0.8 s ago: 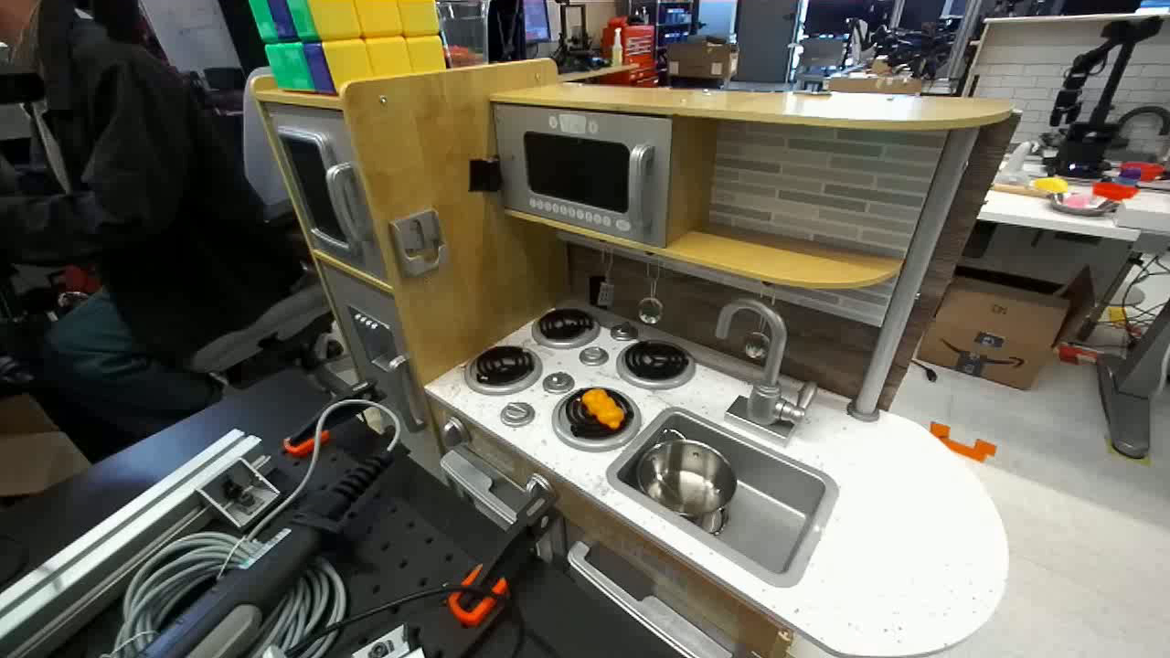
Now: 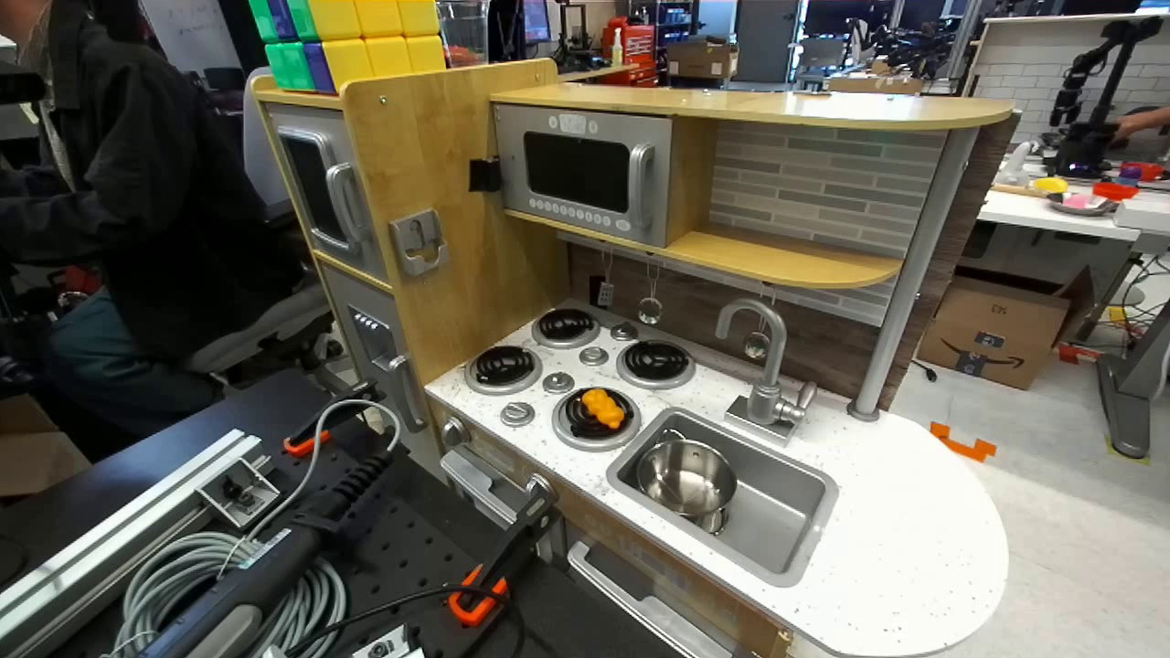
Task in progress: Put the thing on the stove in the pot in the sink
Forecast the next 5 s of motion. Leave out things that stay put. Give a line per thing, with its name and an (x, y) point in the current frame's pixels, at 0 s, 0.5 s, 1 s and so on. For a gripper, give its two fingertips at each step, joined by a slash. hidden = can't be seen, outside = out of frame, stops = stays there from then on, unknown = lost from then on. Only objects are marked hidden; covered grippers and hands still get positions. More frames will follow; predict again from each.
gripper: (113, 25)/(125, 40) (113, 25)/(125, 40) (259, 114)/(256, 124) (423, 261)/(434, 249) (475, 294)/(486, 279) (502, 304)/(511, 282) (589, 389)/(589, 355) (618, 410)/(614, 375) (588, 426)/(605, 397) (545, 428)/(578, 407) (568, 419)/(596, 391)

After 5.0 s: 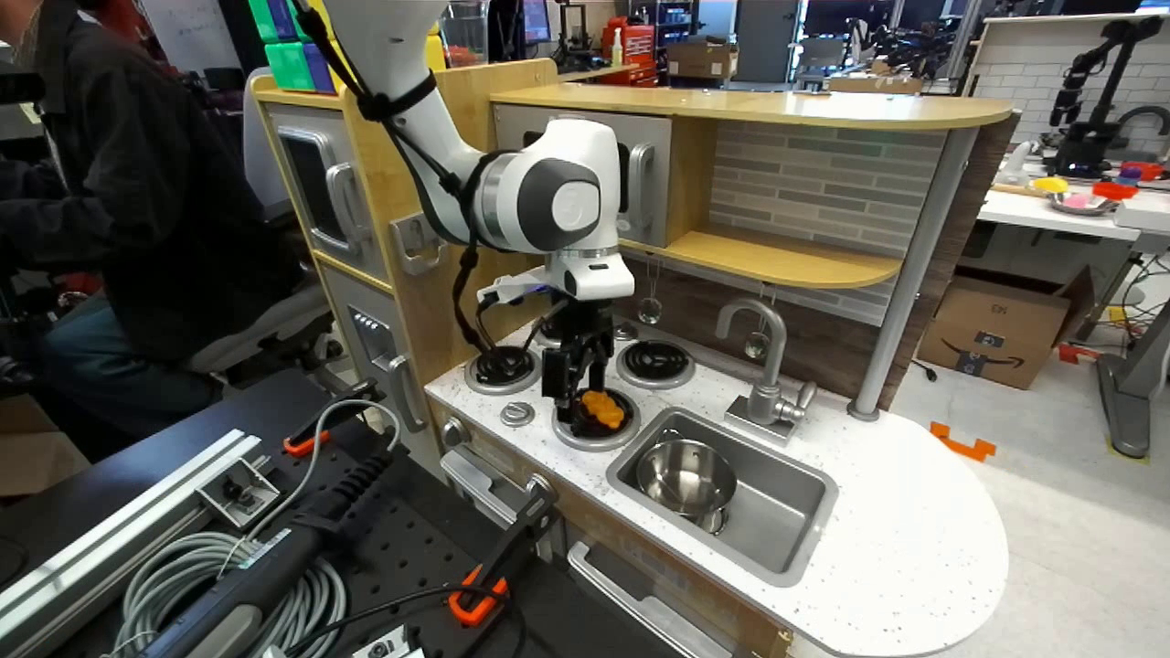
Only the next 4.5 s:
orange toy food piece: (601, 408) (602, 408) (603, 408) (605, 408) (607, 408) (639, 419) (686, 463) (694, 481) (689, 485) (684, 490)
gripper: (568, 419)/(596, 391) (581, 424)/(605, 390) (585, 408)/(609, 373) (587, 430)/(610, 396) (598, 424)/(609, 404) (624, 436)/(635, 417) (682, 471)/(697, 451) (684, 503)/(700, 485) (674, 494)/(690, 477) (656, 470)/(683, 437)

